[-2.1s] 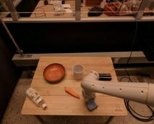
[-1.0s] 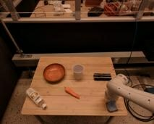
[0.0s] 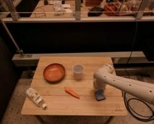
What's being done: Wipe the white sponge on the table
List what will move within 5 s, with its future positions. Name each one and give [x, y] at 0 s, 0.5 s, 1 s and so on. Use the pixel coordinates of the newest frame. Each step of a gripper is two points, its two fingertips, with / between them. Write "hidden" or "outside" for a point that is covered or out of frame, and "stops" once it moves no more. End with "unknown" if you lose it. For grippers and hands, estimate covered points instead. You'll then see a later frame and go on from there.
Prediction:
blue-grey sponge: [100, 95] [93, 101] [97, 106] [107, 108] [107, 99] [99, 95] [91, 99] [96, 107] [109, 106] [112, 103] [109, 99]
robot's right gripper: [99, 91]/[98, 91] [88, 96]/[87, 96] [92, 104]/[92, 104] [104, 104]/[103, 104] [107, 95]/[106, 95] [96, 90]/[95, 90] [87, 96]/[87, 96] [93, 102]/[93, 103] [108, 103]/[108, 104] [111, 101]/[111, 101] [107, 96]/[106, 96]

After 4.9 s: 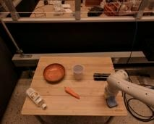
blue-grey sponge: [111, 102] [100, 90] [94, 93] [93, 105] [102, 110] [104, 102] [104, 96] [93, 96] [93, 104] [100, 109] [105, 105]
robot's right gripper: [109, 98]/[108, 98] [99, 87]/[98, 87] [92, 89]/[91, 90] [90, 101]/[89, 101] [99, 106]/[98, 106] [108, 100]/[107, 100] [103, 92]/[102, 92] [91, 92]/[91, 92] [89, 99]/[88, 100] [96, 106]/[95, 106] [109, 103]/[108, 103]

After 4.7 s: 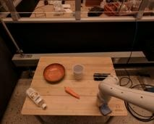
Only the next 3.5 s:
blue-grey sponge: [105, 109] [104, 102] [104, 94] [94, 95] [93, 105] [104, 108] [108, 101] [106, 93]
robot's right gripper: [102, 105]/[101, 106] [110, 98]/[109, 98] [105, 90]/[104, 90] [92, 92]/[91, 92] [89, 101]/[88, 102] [101, 105]/[100, 105] [110, 99]/[109, 99] [105, 90]/[104, 90]

